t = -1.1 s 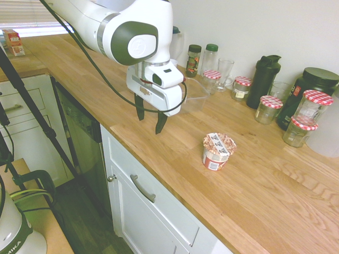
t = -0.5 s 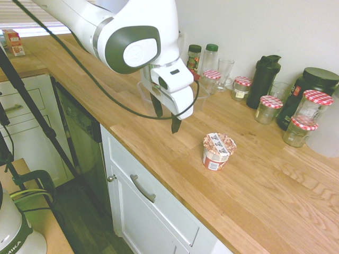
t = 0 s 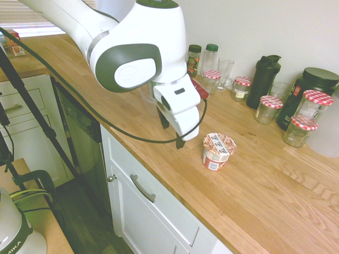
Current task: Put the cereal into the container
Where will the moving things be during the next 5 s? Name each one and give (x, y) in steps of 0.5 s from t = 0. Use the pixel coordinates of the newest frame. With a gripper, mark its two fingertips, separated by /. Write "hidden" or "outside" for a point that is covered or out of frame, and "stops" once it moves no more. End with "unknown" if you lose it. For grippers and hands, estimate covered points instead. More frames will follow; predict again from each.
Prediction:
small cereal cup: (218, 151) (218, 151) (218, 151) (221, 151) (227, 151) (230, 151) (231, 151) (232, 150) (221, 127) (194, 81) (172, 71)
gripper: (181, 147)/(168, 127) (199, 164)/(186, 143) (216, 166)/(201, 146) (224, 160)/(208, 141) (234, 160)/(216, 143) (241, 164)/(222, 148) (244, 160)/(222, 147) (243, 157)/(224, 146) (242, 134)/(224, 125) (205, 85)/(188, 82) (182, 75)/(168, 74)

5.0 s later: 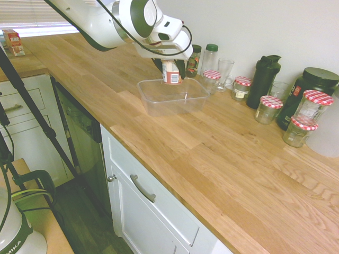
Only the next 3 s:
small cereal cup: (172, 71) (173, 74) (176, 83) (179, 93) (174, 93) (171, 93) (171, 93)
gripper: (182, 75)/(168, 74) (182, 80)/(168, 77) (188, 90)/(175, 87) (188, 98)/(174, 96) (186, 100)/(171, 96) (176, 91)/(159, 86) (175, 87)/(158, 82)

